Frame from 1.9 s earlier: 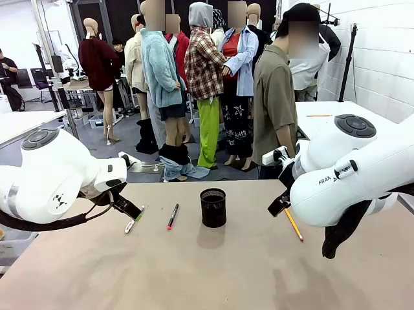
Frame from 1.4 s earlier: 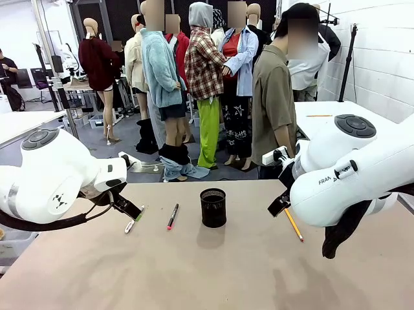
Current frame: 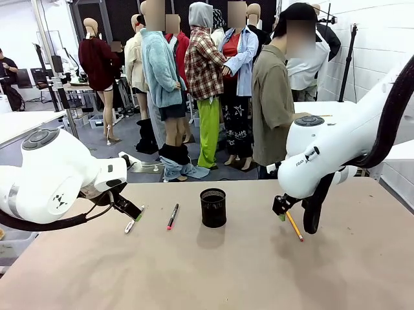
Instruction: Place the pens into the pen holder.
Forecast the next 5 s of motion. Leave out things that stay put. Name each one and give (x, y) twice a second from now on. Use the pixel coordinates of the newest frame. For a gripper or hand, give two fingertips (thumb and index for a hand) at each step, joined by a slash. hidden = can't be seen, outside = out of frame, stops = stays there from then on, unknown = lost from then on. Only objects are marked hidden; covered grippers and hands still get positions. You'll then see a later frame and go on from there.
yellow pencil: (292, 222) (291, 222) (290, 223) (288, 221) (283, 216) (254, 180) (236, 168) (218, 168) (213, 167) (207, 166) (205, 169)
hand on the left: (310, 114)/(314, 118) outside outside outside (326, 99)/(329, 103) outside (325, 99)/(329, 103) outside outside outside outside
robot's right gripper: (303, 209)/(281, 219) (301, 214)/(281, 223) (292, 218)/(283, 221) (288, 221)/(286, 221) (279, 213)/(278, 213) (254, 179)/(253, 179) (236, 168)/(236, 168) (217, 168)/(217, 169) (217, 167)/(216, 169) (210, 165)/(210, 166) (203, 172)/(203, 173)

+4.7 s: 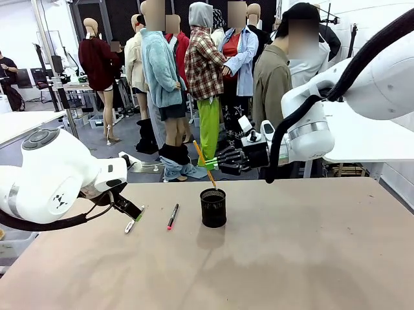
yellow pencil: (205, 165) (205, 172) (202, 185) (202, 195) stops
orange pencil: (320, 116) (320, 116) (320, 116) (320, 116) (318, 114) (316, 111) (313, 107) (311, 104) (309, 105) (305, 108) (297, 109)
blue-capped pen: hidden hidden hidden hidden hidden (315, 108) (314, 107) (312, 104) (311, 104) (307, 107) (298, 108)
hand on the left: outside outside outside outside outside (317, 105)/(319, 110) (315, 104)/(318, 108) (314, 102)/(316, 105) (313, 102)/(316, 106) (307, 105)/(310, 109) (297, 106)/(300, 111)
hand on the right: outside outside outside outside outside outside (308, 102)/(312, 105) (308, 100)/(312, 103) (307, 100)/(311, 103) (300, 102)/(305, 106) outside
robot's left gripper: (138, 218)/(119, 206) (138, 218)/(119, 206) (138, 218)/(119, 206) (138, 218)/(119, 206) (138, 218)/(119, 206) (138, 218)/(119, 206) (139, 218)/(119, 206) (139, 218)/(119, 206) (143, 214)/(124, 202) (166, 205)/(146, 197) (180, 214)/(160, 208)
robot's right gripper: (205, 165)/(205, 166) (203, 174)/(203, 175) (204, 178)/(205, 180) (207, 170)/(209, 178) (251, 165)/(253, 176) (319, 174)/(313, 184) (389, 185)/(371, 187) (403, 181)/(382, 181) stops

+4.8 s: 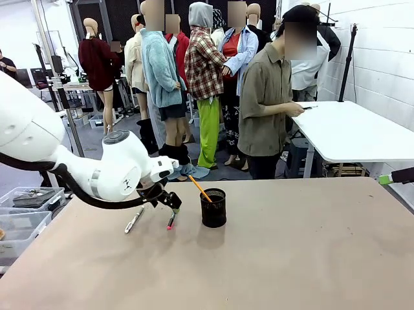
black and pink marker: (173, 217) (173, 217) (173, 217) (169, 218) (166, 221) (191, 232) stops
orange pencil: (301, 109) (289, 109) (257, 117) (238, 124) (240, 127) (215, 133) (214, 136) (213, 138) (215, 138) (223, 139) (217, 143)
blue-capped pen: (301, 108) (292, 108) (258, 116) (237, 124) (237, 127) (212, 134) (208, 136) (207, 137) (211, 138) (221, 141) (217, 144)
hand on the left: (301, 107)/(303, 111) (292, 106)/(295, 110) (258, 114)/(261, 119) (239, 121)/(242, 126) (239, 123)/(244, 129) (215, 129)/(220, 135) (211, 131)/(216, 137) (210, 133)/(215, 138) (214, 133)/(219, 139) (225, 136)/(229, 142) (224, 142)/(226, 148)
hand on the right: outside outside (258, 113)/(257, 123) (278, 161)/(280, 167) (283, 178)/(287, 184) (271, 182)/(274, 188) outside outside outside outside outside
robot's left gripper: (176, 212)/(157, 205) (180, 216)/(160, 209) (179, 218)/(163, 211) (175, 216)/(167, 213) (170, 218)/(170, 218) (158, 213)/(158, 213) (164, 214)/(157, 210) (176, 217)/(158, 210) (178, 216)/(155, 209) (191, 223)/(165, 218) (209, 239)/(184, 232)

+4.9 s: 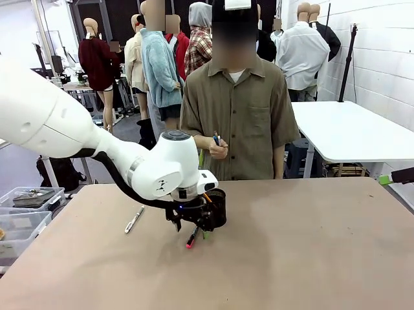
black and pink marker: (195, 233) (195, 233) (195, 233) (189, 233) (177, 222) (169, 211) (165, 203) (140, 195) (84, 188) (85, 190) (122, 181)
orange pencil: (218, 144) (215, 141) (213, 139) (214, 140) (214, 138) (213, 146) (217, 160) (219, 176) (218, 196) (212, 199) (209, 199)
blue-capped pen: (218, 145) (214, 141) (212, 139) (214, 141) (213, 138) (211, 143) (214, 157) (216, 175) (215, 199) (214, 204) (213, 205)
hand on the left: (224, 142)/(227, 148) (224, 141)/(221, 147) (221, 141)/(220, 147) (223, 142)/(221, 148) (222, 139)/(220, 145) (223, 145)/(220, 151) (226, 161)/(223, 166) (227, 170)/(224, 175) (223, 168)/(224, 175) (212, 165)/(210, 170) (195, 174)/(192, 179)
robot's left gripper: (207, 238)/(182, 231) (207, 238)/(186, 231) (200, 236)/(191, 233) (193, 234)/(190, 233) (179, 224)/(176, 223) (171, 213)/(168, 212) (178, 205)/(176, 204) (135, 199)/(134, 198) (83, 191)/(82, 190) (75, 192)/(75, 190) (119, 187)/(119, 185)

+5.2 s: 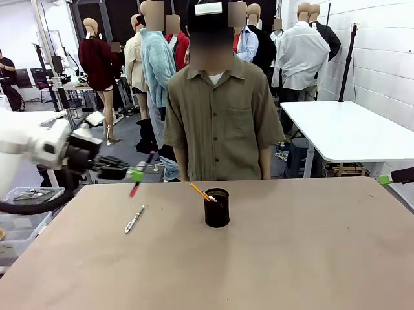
black and pink marker: (142, 174) (174, 167) (175, 169) (190, 171) (203, 171) (214, 171) (219, 175) (219, 196) (218, 209) stops
robot's left gripper: (144, 177)/(144, 176) (175, 169)/(174, 168) (176, 172)/(176, 170) (191, 176)/(192, 174) (206, 170)/(207, 167) (215, 173)/(216, 171) (221, 180)/(222, 178) (221, 181)/(222, 178) (219, 183)/(224, 174) (202, 178)/(207, 162) (152, 157)/(142, 145)

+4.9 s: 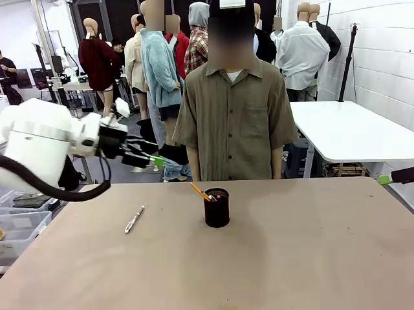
robot's left gripper: (160, 161)/(154, 147) (133, 157)/(115, 153) (140, 180)/(118, 182) (134, 191)/(111, 193) (143, 209)/(122, 209) (141, 216)/(121, 213) (143, 219)/(123, 215) (145, 222)/(125, 219) (144, 225)/(125, 221) (142, 225)/(126, 221) (141, 226)/(126, 222)

